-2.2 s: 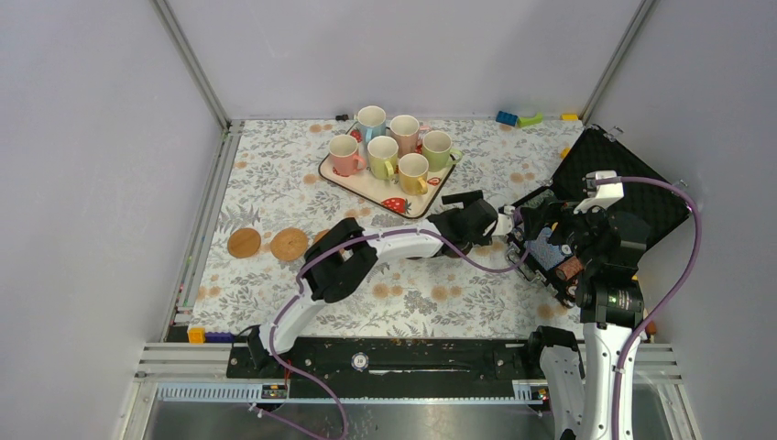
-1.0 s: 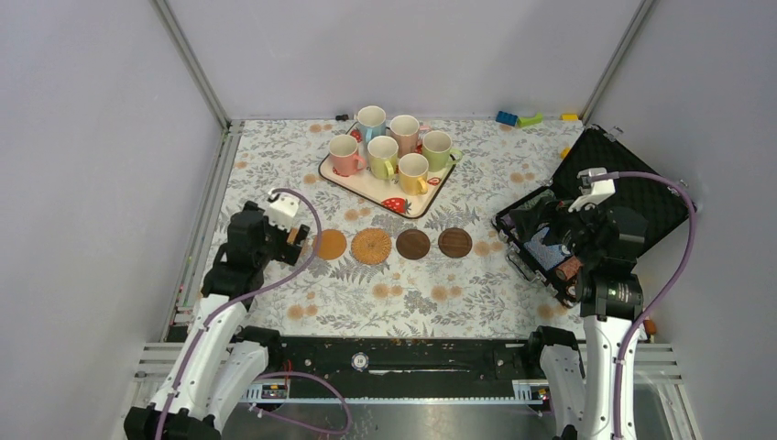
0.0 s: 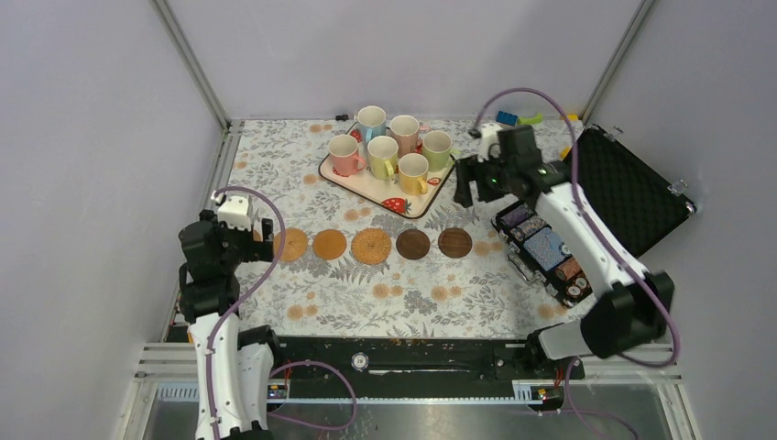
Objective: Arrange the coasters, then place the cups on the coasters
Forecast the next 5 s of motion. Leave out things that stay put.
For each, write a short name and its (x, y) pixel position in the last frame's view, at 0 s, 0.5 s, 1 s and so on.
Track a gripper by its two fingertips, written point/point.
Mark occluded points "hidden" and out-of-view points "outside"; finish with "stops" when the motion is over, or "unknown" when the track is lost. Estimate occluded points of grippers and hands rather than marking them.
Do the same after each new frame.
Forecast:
yellow cup: (414, 174) (414, 174) (414, 174) (414, 174) (416, 176) (429, 192) (450, 219) (456, 229) stops
robot's right gripper: (455, 199)/(481, 190) (413, 189)/(436, 177) (411, 190)/(432, 179) (416, 197)/(429, 190) (420, 189)/(422, 187) (444, 202)/(447, 200) (467, 250)/(470, 247) (467, 245)/(469, 243) (469, 245)/(472, 243) (471, 246)/(474, 244) (465, 248)/(479, 239)

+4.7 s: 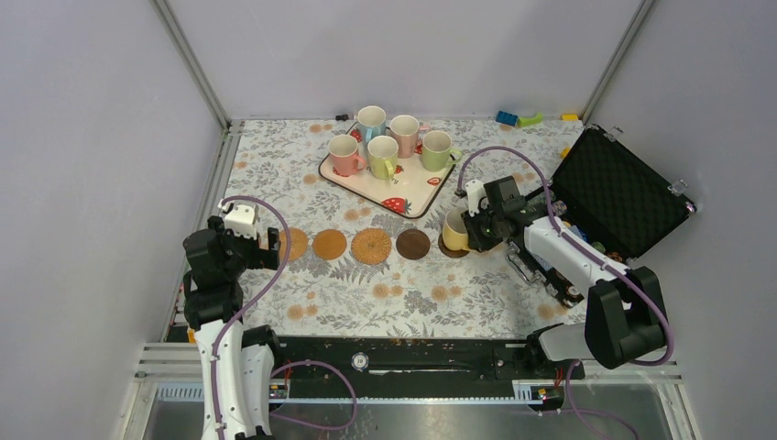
robot's left gripper: (242, 233)/(280, 241) (242, 233)/(279, 241) (242, 233)/(280, 241) (248, 233)/(284, 242) (315, 179)/(345, 197) (340, 145)/(372, 156) (329, 145)/(361, 155) (329, 141)/(360, 149) (331, 142)/(362, 151) (327, 147)/(357, 157) (312, 155)/(343, 164)
robot's right gripper: (470, 245)/(473, 243) (461, 249)/(484, 234) (465, 238)/(492, 220) (471, 199)/(503, 180) (475, 243)/(503, 222) (483, 250)/(511, 228) stops

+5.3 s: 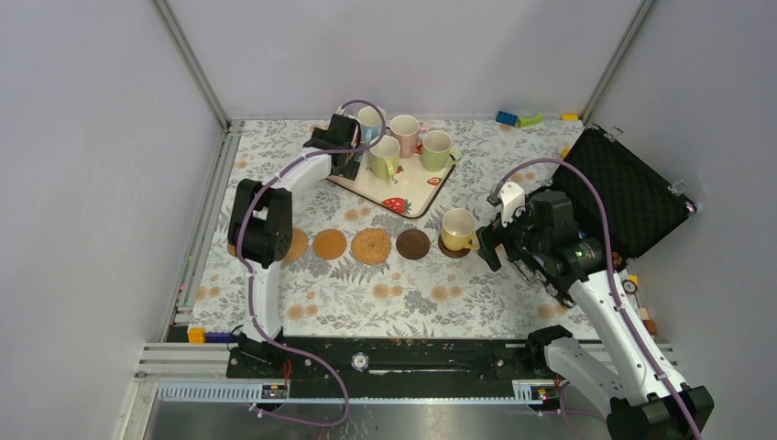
salmon pink cup: hidden hidden hidden (310, 150) (249, 152) (229, 212) (236, 219) (238, 222) (238, 225) (237, 230) (238, 234)
robot's left gripper: (314, 162)/(344, 172) (333, 162)/(349, 168) (334, 164)/(345, 167) (334, 165)/(337, 166) (250, 175)/(254, 175) (226, 235)/(230, 234) (232, 238)/(236, 237) (232, 242)/(236, 241) (232, 246)/(236, 245) (233, 252)/(237, 252) (234, 255)/(239, 254)

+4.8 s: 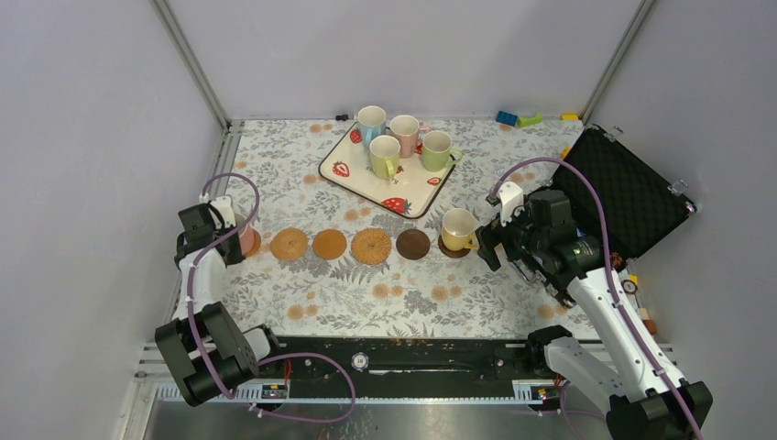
lime green cup: (385, 158) (385, 158) (385, 158) (385, 158) (385, 158) (385, 158) (385, 158) (383, 154) (372, 153) (336, 167) (299, 209)
robot's left gripper: (235, 255)/(239, 254) (231, 254)/(240, 253) (209, 247)/(246, 242) (246, 178)/(286, 190) (345, 157)/(376, 170) (367, 164)/(398, 168) (370, 169)/(395, 172) (369, 168)/(379, 169) (374, 171)/(377, 172) (298, 169)/(302, 170) (286, 233)/(291, 235)

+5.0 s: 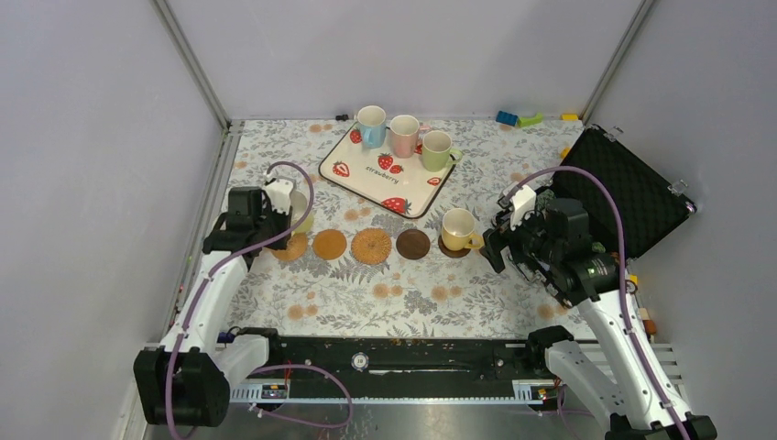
lime green cup: (295, 213) (290, 225) (289, 226) stops
robot's left gripper: (285, 233)/(290, 234) (279, 244)/(283, 245) (279, 246)/(284, 247) (276, 248)/(280, 249) (276, 248)/(280, 249) (262, 240)/(282, 246) (254, 239)/(286, 247) (256, 229)/(290, 239) (277, 141)/(313, 157) (323, 102)/(355, 110) (347, 119)/(377, 124)

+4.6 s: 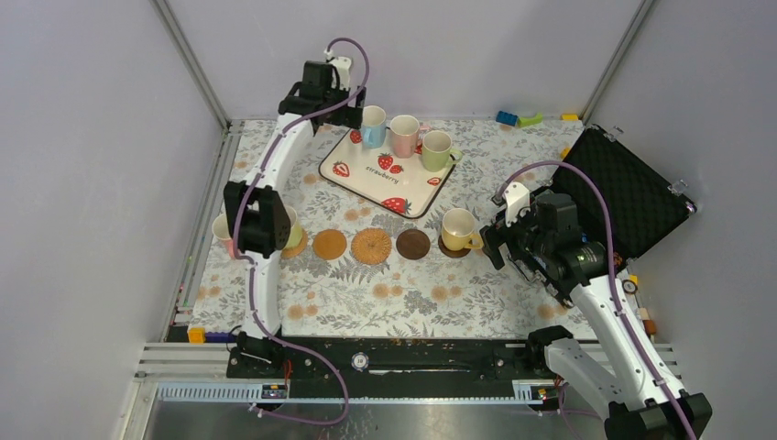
light blue cup: (371, 126) (371, 126) (371, 126) (371, 126) (371, 126) (372, 125) (368, 126) (357, 129) (347, 161) (342, 197) (339, 205)
robot's left gripper: (331, 112)/(362, 118) (348, 120)/(377, 124) (349, 128)/(377, 130) (353, 133)/(381, 134) (357, 131)/(384, 130) (361, 131)/(383, 129) (366, 138)/(370, 138) (353, 149)/(357, 149) (334, 174)/(338, 176) (328, 223)/(332, 226) (321, 222)/(325, 225)

